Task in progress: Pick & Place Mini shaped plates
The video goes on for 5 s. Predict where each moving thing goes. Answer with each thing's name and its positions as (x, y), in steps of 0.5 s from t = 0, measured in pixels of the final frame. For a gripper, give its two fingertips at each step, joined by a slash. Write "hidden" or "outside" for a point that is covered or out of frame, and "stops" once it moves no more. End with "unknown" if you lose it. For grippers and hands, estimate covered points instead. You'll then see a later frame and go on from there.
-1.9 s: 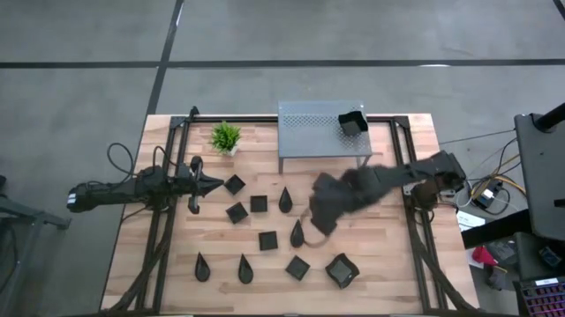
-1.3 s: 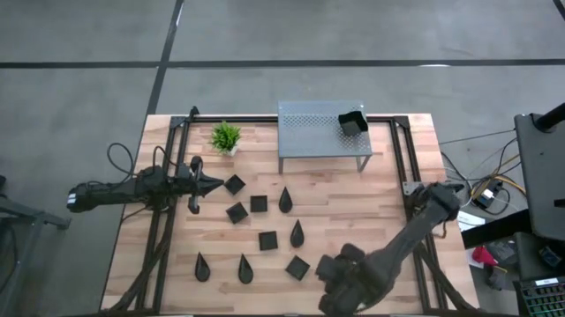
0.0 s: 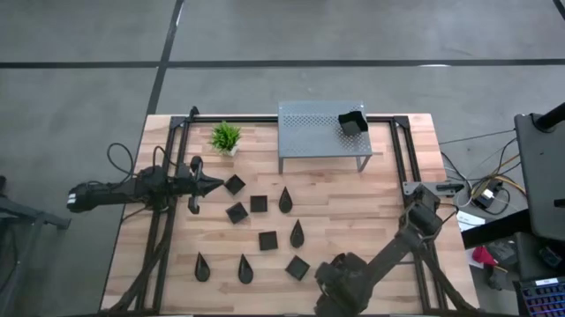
black scalloped square plate: (343, 269) (347, 253) (351, 238) (349, 189) (351, 151) (356, 117) stops
robot's right gripper: (334, 283)/(338, 277) (336, 277)/(336, 277) (338, 257)/(338, 257) (328, 203)/(328, 203) (338, 144)/(338, 144) (346, 120)/(346, 120) (342, 123)/(342, 123) (341, 124)/(341, 124) (339, 125)/(343, 123) stops

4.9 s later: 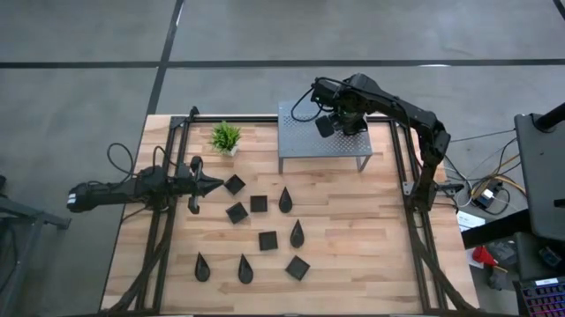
robot's left gripper: (223, 183)/(223, 183) (223, 183)/(223, 183) (223, 183)/(223, 183) (223, 183)/(223, 183) (223, 183)/(223, 183) (219, 177)/(219, 177) (218, 176)/(218, 176) (213, 170)/(209, 170) (212, 165)/(208, 165) (214, 164)/(210, 164) (218, 166)/(215, 166)
robot's right gripper: (340, 125)/(346, 121) (344, 124)/(344, 124) (341, 128)/(341, 128) (321, 149)/(321, 149) (282, 169)/(282, 169) (275, 190)/(275, 190) (284, 218)/(285, 218) (295, 237)/(295, 237) (305, 261)/(305, 260) (302, 248)/(309, 247) (300, 237)/(306, 236)

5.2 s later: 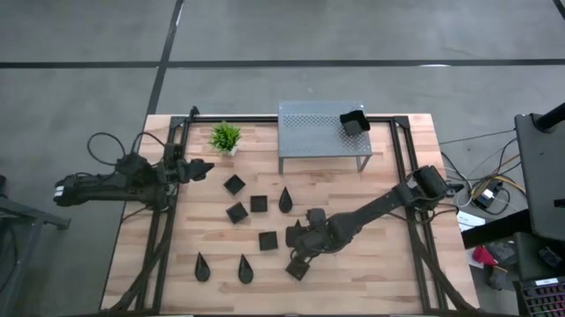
black teardrop plate: (298, 234) (298, 234) (298, 234) (299, 232) (296, 229) hidden hidden (323, 129) stops
robot's left gripper: (218, 166)/(215, 166) (218, 166)/(214, 166) (218, 166)/(214, 166) (218, 166)/(214, 166) (219, 168)/(215, 169) (219, 175)/(215, 176) stops
robot's right gripper: (300, 237)/(305, 237) (303, 236)/(307, 236) (300, 235)/(304, 235) (302, 233)/(302, 233) (295, 225)/(295, 225) (304, 181)/(304, 181) (317, 135)/(317, 135) (328, 127)/(328, 127) stops

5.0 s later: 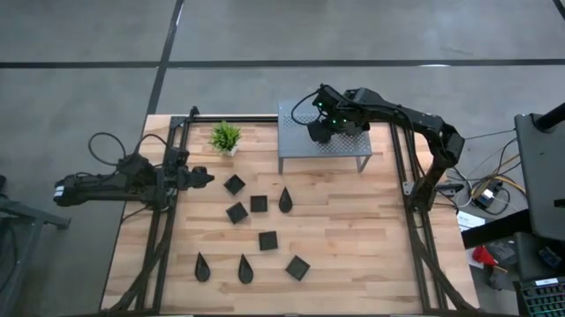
black square plate: (298, 268) (298, 268) (298, 268) (298, 268) (298, 268) (298, 268) (298, 268) (298, 268) (298, 269) (295, 263) (282, 229)
robot's right gripper: (326, 131)/(328, 130) (326, 129)/(331, 127) (313, 136)/(317, 135) (301, 164)/(303, 163) (292, 196)/(294, 195) (300, 241)/(303, 237) (301, 266)/(305, 259) (299, 266)/(303, 260) (301, 263)/(302, 262) (299, 259)/(299, 259) (284, 235)/(284, 235)

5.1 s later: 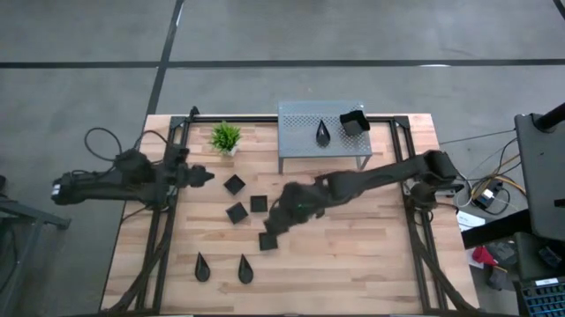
black square plate: (279, 221) (277, 199) (276, 176) (274, 157) (273, 153) (272, 153) (274, 150) (280, 142) (286, 134) (294, 130) (298, 132)
robot's left gripper: (220, 177)/(217, 177) (233, 173)/(234, 174) (247, 153)/(250, 154) (259, 153)/(262, 155) (262, 153)/(266, 155) (262, 152)/(263, 152) (263, 151)/(263, 151) (264, 143)/(264, 143) (276, 137)/(276, 137) (292, 129)/(292, 129) (290, 133)/(291, 133)
robot's right gripper: (282, 224)/(282, 224) (281, 188)/(281, 188) (280, 167)/(280, 167) (282, 155)/(282, 155) (279, 153)/(279, 153) (279, 152)/(279, 152) (278, 153)/(279, 152) (282, 144)/(291, 139) (294, 136)/(303, 130) (299, 137)/(307, 130) (299, 138)/(307, 131)

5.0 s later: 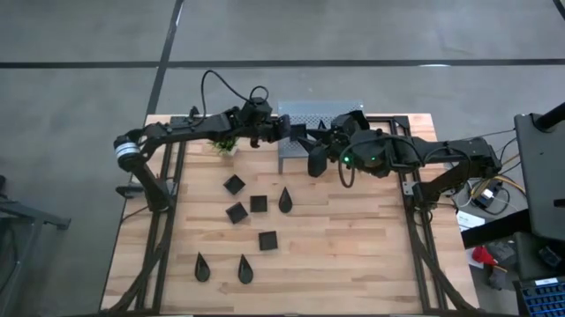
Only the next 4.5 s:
robot's left gripper: (290, 133)/(291, 133) (289, 135)/(292, 134) (286, 129)/(288, 128) (270, 139)/(272, 139) (260, 151)/(263, 151) (251, 155)/(255, 156) (251, 156)/(254, 157) (247, 156)/(251, 157) (240, 162)/(244, 163) (234, 170)/(238, 171)
robot's right gripper: (299, 138)/(307, 131) (299, 138)/(307, 131) (299, 146)/(306, 138) (298, 153)/(305, 145) (298, 153)/(305, 144) (299, 154)/(306, 145) stops

